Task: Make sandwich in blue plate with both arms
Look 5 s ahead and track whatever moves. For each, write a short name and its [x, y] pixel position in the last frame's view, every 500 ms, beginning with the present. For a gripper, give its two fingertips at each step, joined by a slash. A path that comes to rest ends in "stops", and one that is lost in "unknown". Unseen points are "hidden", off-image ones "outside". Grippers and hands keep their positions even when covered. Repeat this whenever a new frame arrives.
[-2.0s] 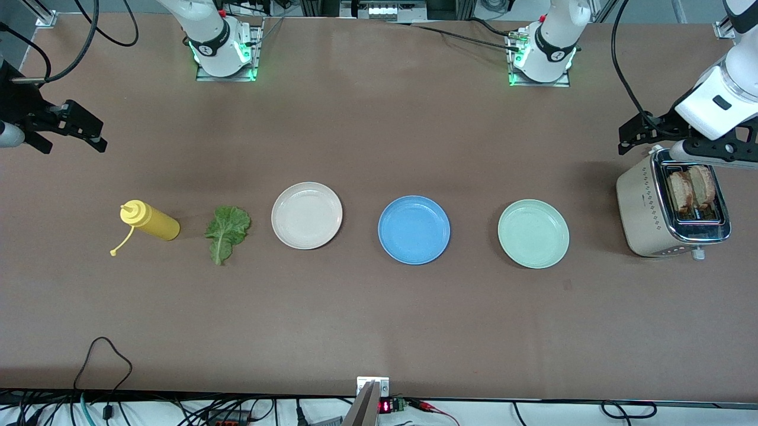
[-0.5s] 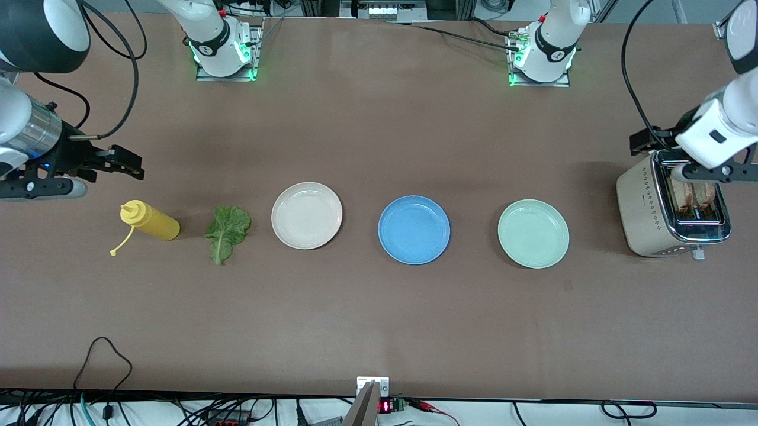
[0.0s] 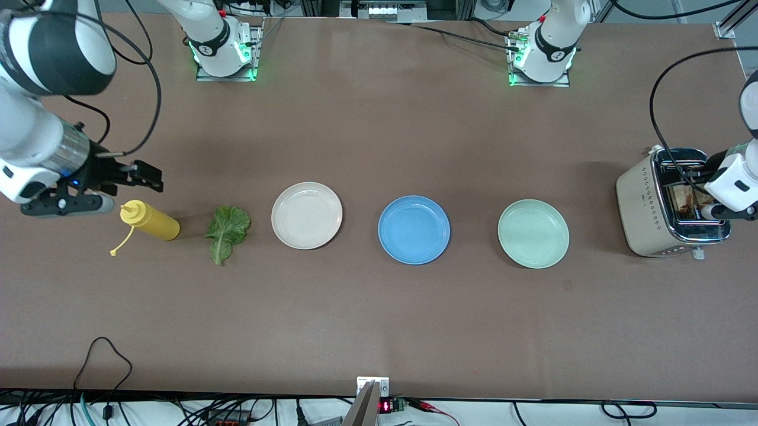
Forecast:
bread slice: [679, 193] [679, 193] [679, 193] [679, 193] [687, 178] [640, 172] [534, 178] [452, 201] [416, 226] [413, 226] [410, 226]
green lettuce leaf: [227, 232] [227, 232] [227, 232] [227, 232] [227, 232] [227, 231] [225, 230] [215, 229] [238, 207] hidden hidden
robot's left gripper: [664, 183]/[707, 181] [661, 192]/[696, 193] [668, 187]/[691, 187] [677, 186]/[680, 186] [707, 165]/[710, 165] [655, 156]/[658, 157] [542, 160]/[545, 161] [463, 197]/[465, 198] [432, 223]/[433, 224] [427, 222]/[428, 223] [422, 220]/[423, 221]
robot's right gripper: [116, 192]/[158, 188] [163, 225]/[200, 222] [188, 242]/[221, 240] [199, 255]/[231, 250] [202, 258]/[233, 252] [209, 259]/[223, 255] [215, 259]/[216, 258] [200, 258]/[201, 258] [235, 236]/[237, 235] [290, 218]/[292, 217] [341, 216]/[342, 215]

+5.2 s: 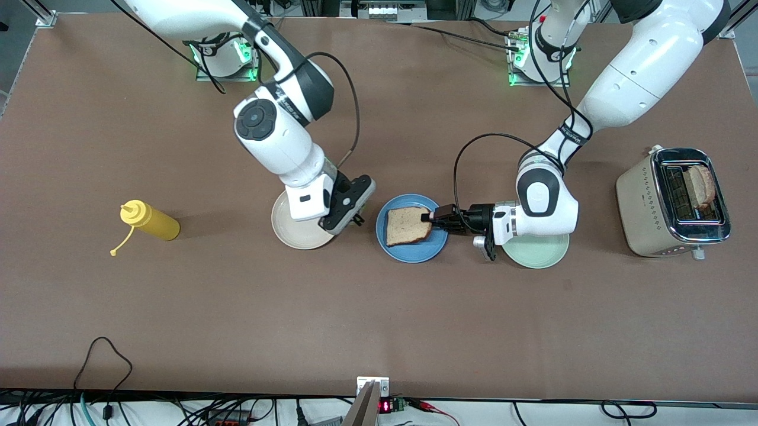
green lettuce leaf: hidden hidden [416, 218] [416, 223] [417, 229] stops
robot's left gripper: [422, 219]/[425, 224] [441, 208]/[453, 227] [502, 187]/[519, 212] [555, 180]/[583, 203] [600, 157]/[641, 177] [634, 172]/[683, 179] [623, 151]/[671, 155] stops
robot's right gripper: [358, 225]/[359, 223] [402, 226]/[403, 225] [425, 228]/[426, 227] [419, 236]/[422, 232] [415, 246]/[430, 227] [372, 245]/[400, 216] [243, 260]/[278, 234] [151, 232]/[179, 195] [91, 217]/[106, 176] [79, 218]/[91, 179] [108, 229]/[121, 196]

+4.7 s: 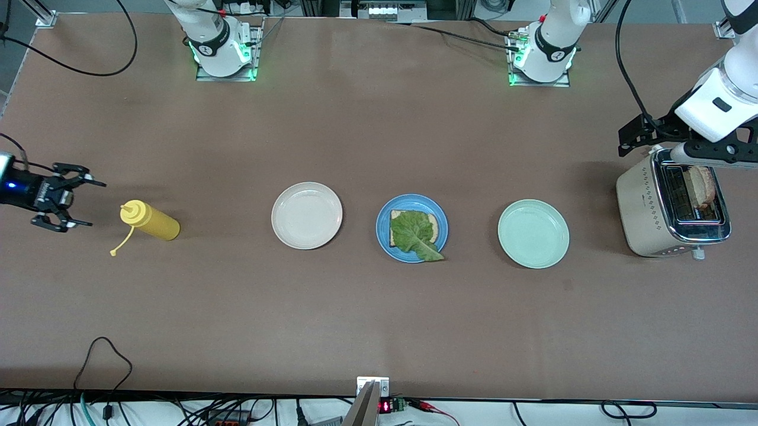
yellow squeeze bottle: [150, 220] [150, 220] [150, 220] [151, 222] [153, 228] [180, 244] [216, 259] [267, 259] [318, 259] [322, 239] [340, 225]
robot's right gripper: [92, 223]/[104, 187] [114, 233]/[128, 201] [138, 236]/[149, 205] [154, 239]/[163, 208] [162, 237]/[167, 217] [191, 256]/[194, 234] [235, 277]/[238, 254] [278, 287]/[283, 269] [314, 275]/[319, 258] [327, 258]/[332, 243] [337, 245]/[340, 231]

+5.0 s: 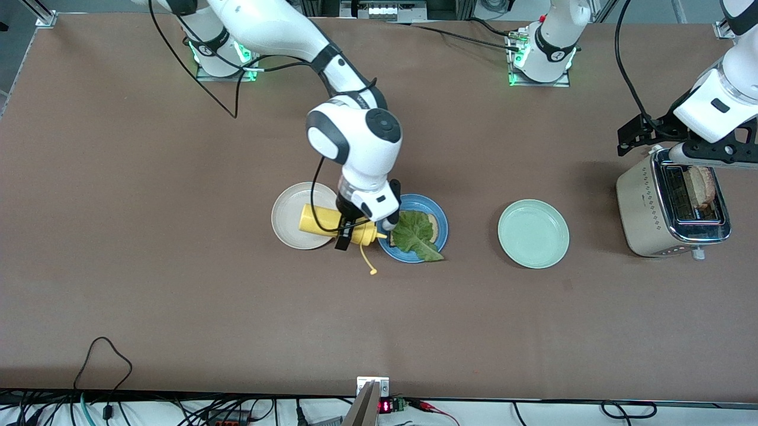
yellow squeeze bottle: [340, 225] [347, 226] [347, 226] [328, 228] [267, 224] [198, 218] [158, 215] stops
robot's right gripper: [338, 245]/[340, 230] [346, 245]/[347, 231] [345, 245]/[347, 232] [336, 250]/[340, 234] [278, 239]/[284, 219] [210, 235]/[214, 213] [174, 227]/[176, 207] [174, 224]/[175, 207] [175, 221]/[177, 206] [174, 225]/[177, 203] [145, 232]/[152, 200]

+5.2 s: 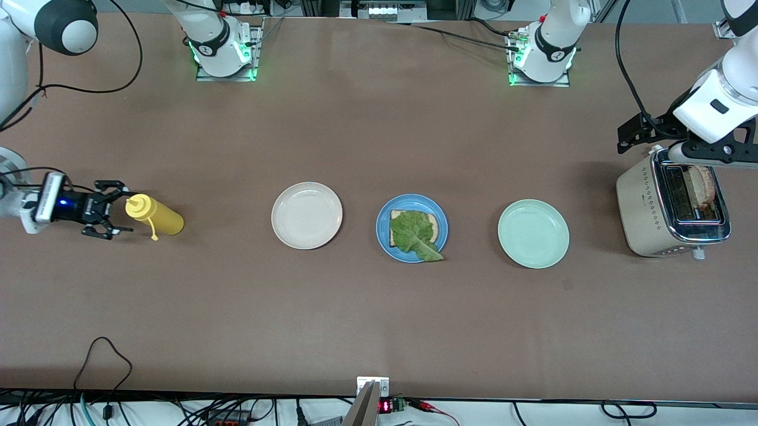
bread slice: [700, 188] [700, 188] [700, 188] [700, 188] [700, 188] [702, 185] [704, 181] [665, 174] [601, 171] [490, 197] [421, 220]
robot's left gripper: [621, 150]/[668, 153] [620, 148]/[666, 151] [658, 152]/[701, 147] [689, 173]/[735, 172] [703, 190]/[739, 192] [697, 187]/[718, 188] [706, 178]/[710, 178] [734, 144]/[738, 145] [614, 155]/[617, 157] [495, 190]/[497, 191] [434, 217]/[436, 218]
robot's right gripper: [133, 228]/[140, 196] [80, 215]/[87, 180] [58, 215]/[79, 179] [68, 220]/[103, 195] [81, 192]/[128, 182] [69, 152]/[118, 145] [60, 152]/[108, 149] [55, 151]/[104, 149] [47, 157]/[96, 157] [46, 159]/[95, 161] [42, 159]/[91, 162]

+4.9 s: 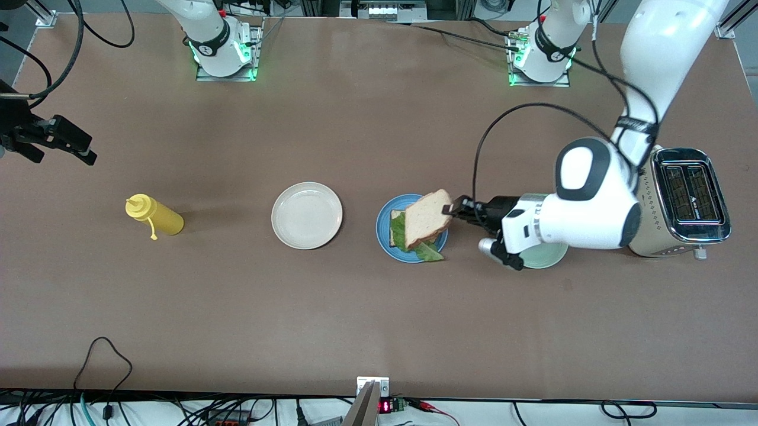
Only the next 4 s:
bread slice: [428, 219] [406, 224] stops
robot's left gripper: [443, 210]/[445, 211] [420, 214]/[421, 215] [425, 219]/[426, 221] [437, 217]/[448, 233] [490, 202]/[508, 227] [543, 182]/[576, 201] [593, 148]/[642, 160] [623, 138]/[673, 139] [617, 137]/[666, 141]

